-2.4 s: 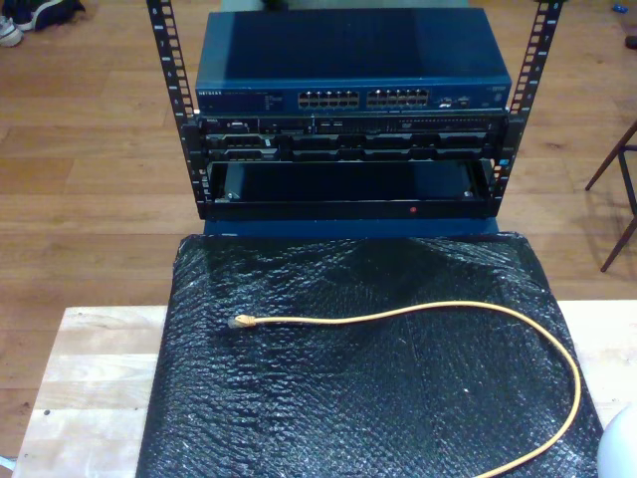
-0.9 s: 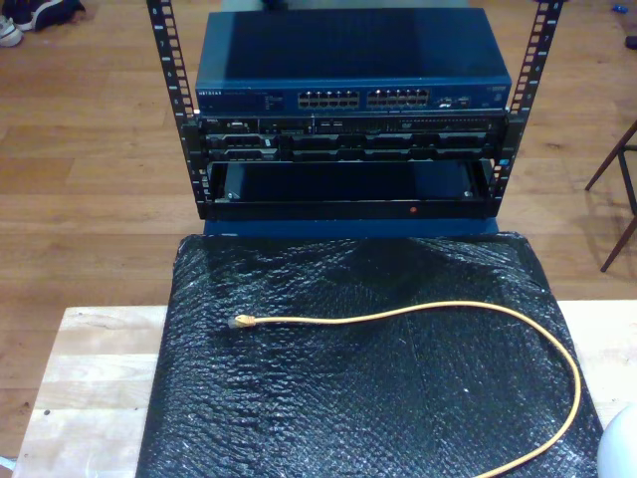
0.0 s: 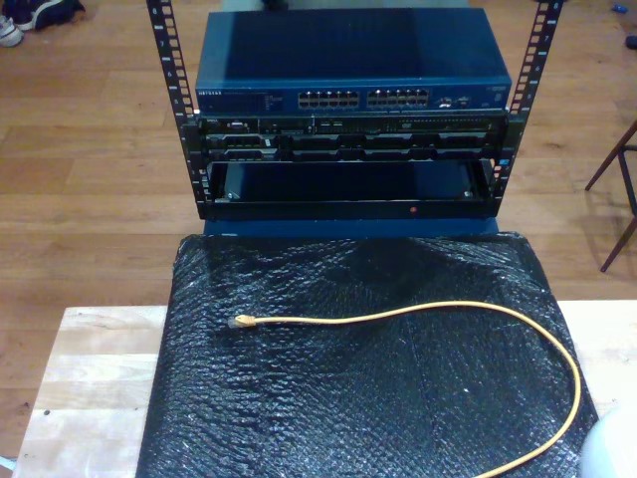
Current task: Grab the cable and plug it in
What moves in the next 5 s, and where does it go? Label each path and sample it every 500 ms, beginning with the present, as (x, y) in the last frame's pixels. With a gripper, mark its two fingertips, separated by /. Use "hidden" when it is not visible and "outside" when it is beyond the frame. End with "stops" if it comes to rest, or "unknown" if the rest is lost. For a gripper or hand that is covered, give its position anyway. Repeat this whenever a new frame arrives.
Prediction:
robot's left gripper: outside outside outside outside (38, 458)/outside (99, 432)/outside (118, 417)/outside (134, 404)/(115, 467) (129, 378)/(110, 438) (124, 359)/(105, 417) (121, 358)/(105, 415)
robot's right gripper: outside outside outside outside outside outside outside (616, 272)/(609, 217) (522, 250)/(519, 199) (451, 248)/(450, 197) (387, 263)/(385, 214)

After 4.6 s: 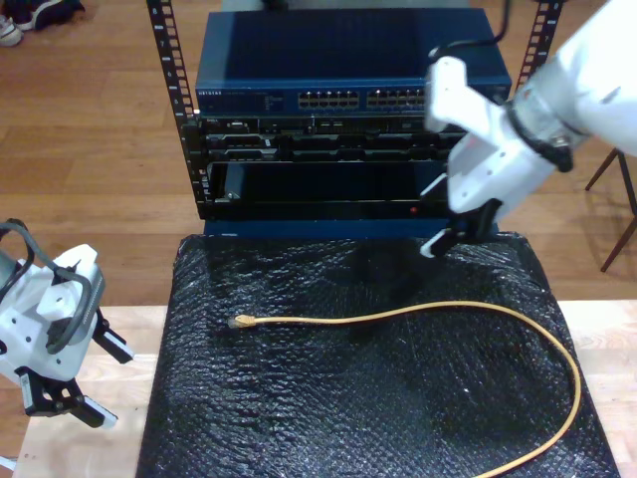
robot's left gripper: (123, 359)/(105, 417) (120, 358)/(105, 415) (122, 363)/(107, 419) (119, 364)/(105, 418) (95, 368)/(86, 421) (84, 371)/(77, 423) stops
robot's right gripper: (438, 250)/(438, 200) (377, 262)/(375, 213) (339, 292)/(340, 246) (318, 312)/(319, 263) (291, 323)/(294, 275) (269, 343)/(275, 298) (264, 324)/(270, 291) (262, 324)/(266, 300) (261, 320)/(265, 302) (259, 322)/(261, 308) (265, 314)/(266, 306)

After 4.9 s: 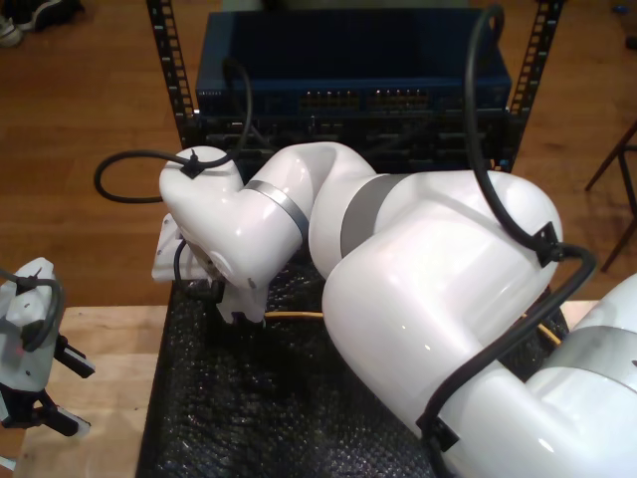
yellow ethernet cable: (458, 302) (486, 302) (514, 303) (520, 322) (523, 332) (511, 327) (505, 327) (500, 328) stops
robot's left gripper: (85, 373)/(78, 425) (87, 374)/(79, 427) (90, 376)/(81, 428) (196, 348)/(182, 401) (301, 298)/(287, 349) (355, 265)/(340, 317) (373, 252)/(362, 305) (359, 237)/(350, 288) (365, 242)/(355, 287) (367, 237)/(361, 266) (363, 236)/(359, 259)
robot's right gripper: (265, 315)/(266, 307) (269, 298)/(268, 291) (333, 287)/(332, 279) (414, 299)/(413, 291) (447, 285)/(447, 277) (419, 266)/(421, 258) (402, 259)/(404, 251) stops

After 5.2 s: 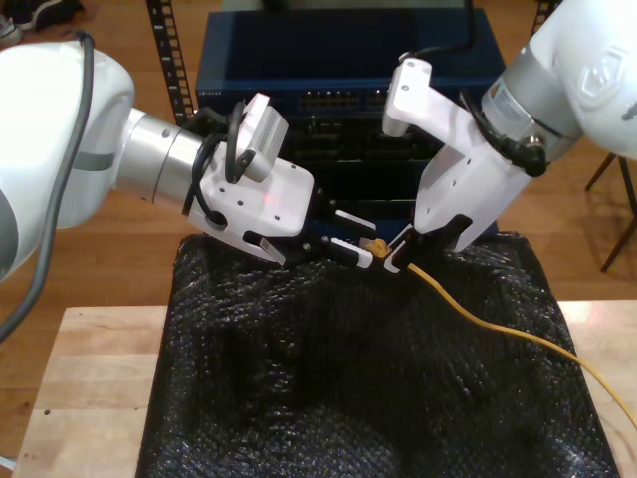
robot's left gripper: (363, 238)/(360, 258) (364, 241)/(361, 257) (363, 245)/(362, 254) (364, 248)/(363, 253) (364, 253)/(364, 258) (345, 233)/(344, 237) (337, 230)/(336, 232) (331, 218)/(329, 220) (330, 213)/(326, 214) (325, 212)/(319, 212) (319, 209)/(312, 209)
robot's right gripper: (400, 262)/(401, 255) (399, 263)/(401, 255) (399, 262)/(400, 255) (400, 263)/(401, 254) (405, 268)/(410, 218) (413, 250)/(416, 187) (443, 258)/(429, 176) (449, 232)/(437, 139) (444, 233)/(433, 129) (395, 260)/(380, 153) (369, 254)/(359, 162)

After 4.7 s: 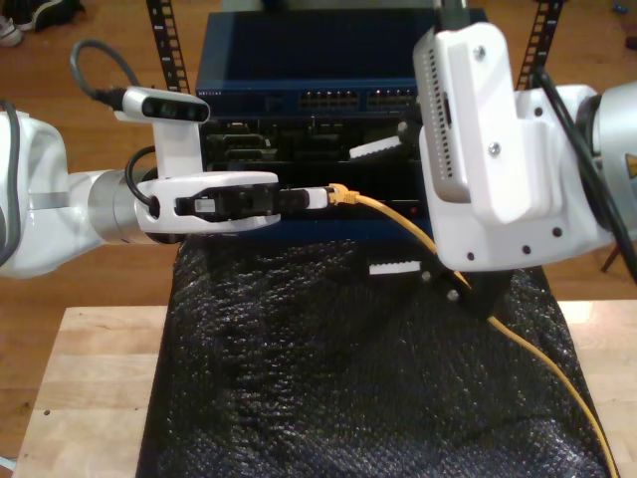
yellow ethernet cable: (496, 322) (495, 320) (495, 318) (489, 322) (495, 319) (499, 316) (505, 313) (508, 311) (507, 309) (536, 307) (577, 290)
robot's left gripper: (322, 206)/(317, 207) (318, 211)/(312, 211) (317, 213)/(310, 214) (318, 218)/(311, 218) (318, 219)/(311, 219) (319, 220)/(312, 220) (322, 222)/(315, 222) (322, 223)/(311, 222) (331, 201)/(270, 198) (272, 161)/(233, 160) (217, 160)/(198, 168)
robot's right gripper: (382, 265)/(365, 159) (367, 236)/(360, 165) (365, 227)/(360, 172) (358, 228)/(353, 179) (355, 224)/(351, 186) (353, 219)/(350, 189) (351, 217)/(349, 192) (348, 210)/(347, 197) (339, 207)/(338, 194) (372, 208)/(372, 196) (492, 246)/(492, 237)

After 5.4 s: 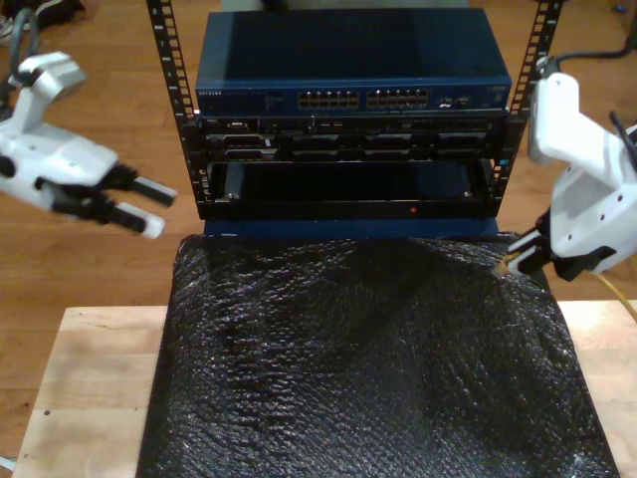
yellow ethernet cable: (577, 263) (582, 280) (587, 297) (582, 300) (585, 313) (583, 314) (582, 322) (578, 315) (563, 295) (558, 303) (557, 319)
robot's left gripper: (162, 206)/(149, 231) (49, 252)/(19, 301) outside outside outside outside outside outside stops
robot's right gripper: (528, 270)/(529, 262) (554, 300)/(554, 293) (554, 313)/(554, 306) (548, 317)/(548, 310) (549, 330)/(549, 323) (547, 331)/(547, 324) (546, 339)/(546, 332) (542, 333)/(542, 326) (501, 292)/(501, 285) (462, 264)/(462, 256) (430, 218)/(429, 210)

